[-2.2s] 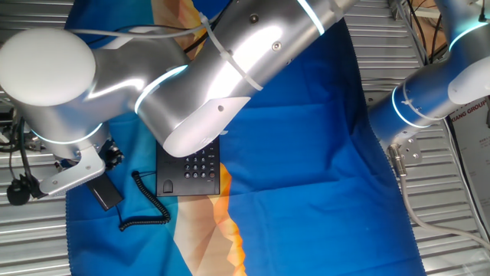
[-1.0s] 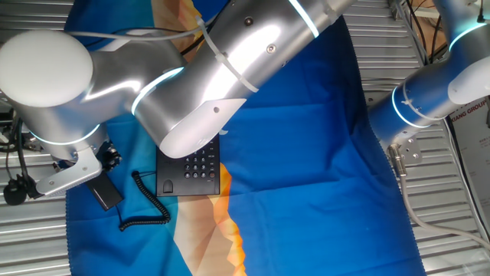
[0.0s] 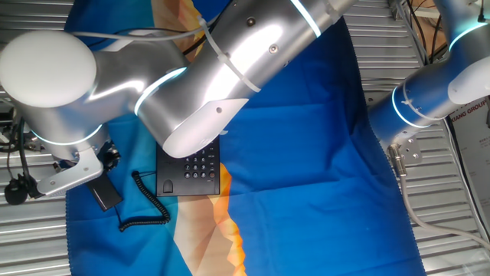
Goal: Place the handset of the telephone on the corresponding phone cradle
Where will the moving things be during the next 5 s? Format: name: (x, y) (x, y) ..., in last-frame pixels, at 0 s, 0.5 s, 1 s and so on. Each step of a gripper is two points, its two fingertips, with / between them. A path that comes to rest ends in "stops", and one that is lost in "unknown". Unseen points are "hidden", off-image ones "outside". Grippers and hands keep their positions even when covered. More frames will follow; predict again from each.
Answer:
black telephone handset: (93, 171) (93, 171) (93, 170) (93, 170) (95, 170) (96, 169) (100, 169) (107, 167) (116, 166) (124, 165) (130, 164)
gripper: (105, 171)/(84, 180) (104, 171)/(85, 179) (104, 171)/(85, 179) (104, 171)/(84, 179) (105, 171)/(84, 177) (107, 171)/(86, 175) (110, 170)/(89, 174) (117, 169)/(96, 171) (126, 168)/(105, 169) (133, 168)/(112, 167) (141, 167)/(120, 167)

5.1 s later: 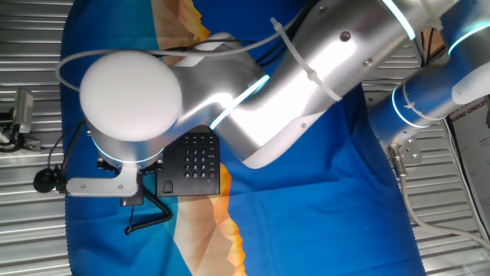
black telephone handset: (132, 164) (135, 162) (138, 158) (140, 156) (142, 153) stops
gripper: (141, 167)/(121, 167) (144, 166)/(123, 165) (147, 161)/(127, 159) (151, 156)/(130, 155) stops

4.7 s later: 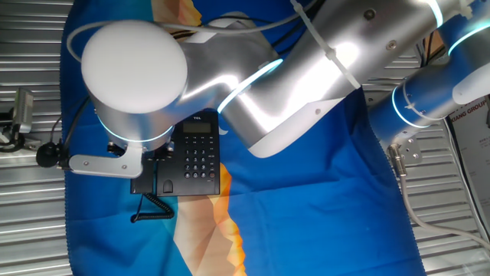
black telephone handset: (144, 153) (144, 153) (144, 153) (149, 152) (157, 152) (163, 153) (165, 154) (164, 155) (164, 156) (166, 156) (168, 156)
gripper: (153, 156)/(132, 154) (152, 156)/(132, 154) (153, 156)/(132, 154) (158, 156)/(138, 154) (164, 158)/(144, 155) (171, 161)/(151, 158) (172, 162)/(152, 159) stops

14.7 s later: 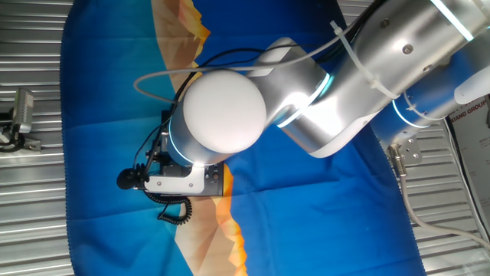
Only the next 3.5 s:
gripper: (183, 160)/(164, 158) (188, 159)/(159, 158) (191, 160)/(156, 158) (190, 158)/(155, 156) (181, 157)/(144, 153) (174, 157)/(137, 149) (167, 158)/(141, 150) (160, 157)/(147, 153)

